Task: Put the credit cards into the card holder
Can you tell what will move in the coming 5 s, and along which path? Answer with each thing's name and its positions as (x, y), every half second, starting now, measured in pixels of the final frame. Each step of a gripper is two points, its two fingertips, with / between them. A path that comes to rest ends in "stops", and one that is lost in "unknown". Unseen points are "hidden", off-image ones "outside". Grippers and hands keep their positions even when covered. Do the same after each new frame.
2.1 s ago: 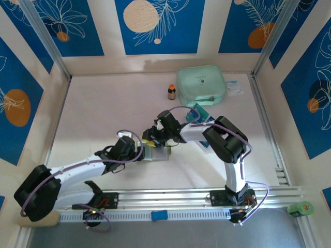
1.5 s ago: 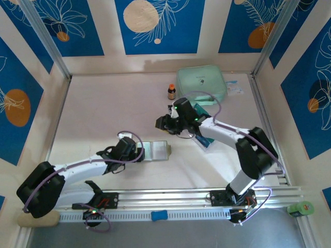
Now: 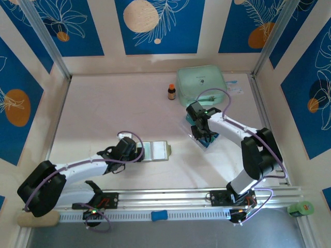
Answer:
blue credit card: (202, 141) (200, 141) (187, 141) (174, 141) (159, 143) (154, 144) (155, 145) (154, 148) (153, 149) stops
robot's right gripper: (201, 136)/(206, 135) (202, 136)/(202, 135) (197, 136)/(197, 136) (180, 130)/(180, 129) (161, 141)/(161, 141) (159, 141)/(160, 141) (159, 142)/(159, 142) (160, 143)/(160, 143) (158, 146)/(159, 146) (158, 147)/(159, 147) (157, 148)/(158, 148)

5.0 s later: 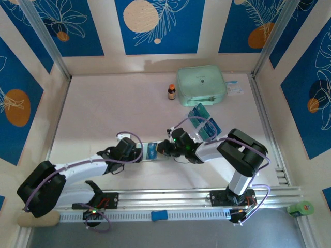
blue credit card: (152, 151) (150, 151) (148, 152) (146, 152) (143, 153) (144, 152) (145, 152) (149, 151) (154, 149) stops
robot's left gripper: (120, 152)/(138, 152) (120, 152)/(138, 152) (121, 152)/(139, 151) (121, 151)/(139, 150) (122, 148)/(139, 146) (121, 148)/(139, 146) (123, 145)/(141, 143) (125, 142)/(143, 140) (126, 143)/(144, 142) (127, 145)/(145, 144) (127, 148)/(143, 147)
robot's right gripper: (157, 148)/(158, 148) (151, 148)/(153, 149) (153, 148)/(155, 148) (148, 150)/(148, 150) (145, 150)/(145, 150) (158, 138)/(163, 139) (166, 145)/(167, 145) (176, 146)/(176, 146) (177, 142)/(180, 142) (166, 139)/(166, 139) (160, 141)/(160, 141)

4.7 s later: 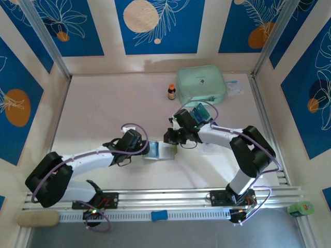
robot's left gripper: (128, 146)/(145, 145) (126, 150)/(142, 148) (128, 151)/(143, 148) (128, 151)/(142, 147) (130, 148)/(141, 141) (133, 146)/(142, 138) (133, 141)/(142, 135) (136, 120)/(147, 115) (132, 128)/(146, 122) (125, 145)/(141, 140) (127, 149)/(142, 147)
robot's right gripper: (165, 141)/(165, 141) (158, 143)/(159, 143) (158, 146)/(158, 146) (155, 146)/(155, 146) (154, 146)/(154, 146) (158, 144)/(158, 144) (160, 144)/(160, 144) (159, 143)/(160, 143) (159, 146)/(159, 146) (157, 147)/(157, 147) (156, 148)/(157, 148)

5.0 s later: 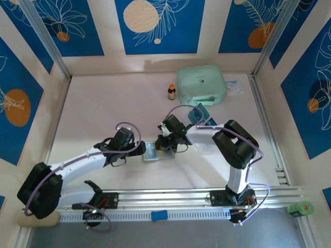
robot's left gripper: (127, 149)/(142, 147) (127, 150)/(142, 148) (128, 149)/(143, 148) (129, 145)/(144, 143) (133, 141)/(148, 139) (141, 140)/(157, 141) (143, 142)/(159, 143) (145, 141)/(161, 142) (145, 142)/(161, 143) (144, 143)/(160, 145) (144, 144)/(160, 146)
robot's right gripper: (156, 148)/(157, 148) (155, 149)/(155, 149) (155, 145)/(156, 145) (171, 137)/(178, 137) (175, 140)/(178, 140) (180, 145)/(180, 145) (173, 141)/(179, 141) (179, 145)/(180, 145) (178, 141)/(180, 141) (172, 142)/(172, 142) (170, 143)/(171, 143)

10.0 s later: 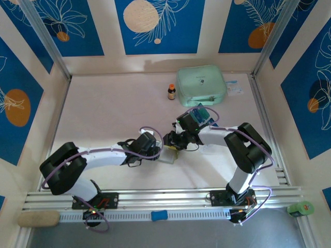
robot's left gripper: (144, 149)/(156, 151) (143, 146)/(157, 148) (136, 140)/(152, 142) (132, 143)/(148, 145) (133, 146)/(149, 148) (135, 147)/(151, 149) (136, 145)/(152, 147) (136, 144)/(153, 146) (136, 144)/(154, 146) stops
robot's right gripper: (163, 144)/(169, 146) (161, 142)/(166, 145) (154, 137)/(160, 139) (149, 138)/(155, 141) (150, 137)/(155, 139) (160, 133)/(167, 136) (175, 153)/(182, 153) (179, 147)/(180, 147) (183, 137)/(190, 136) (201, 129)/(208, 128) (204, 131)/(209, 130)

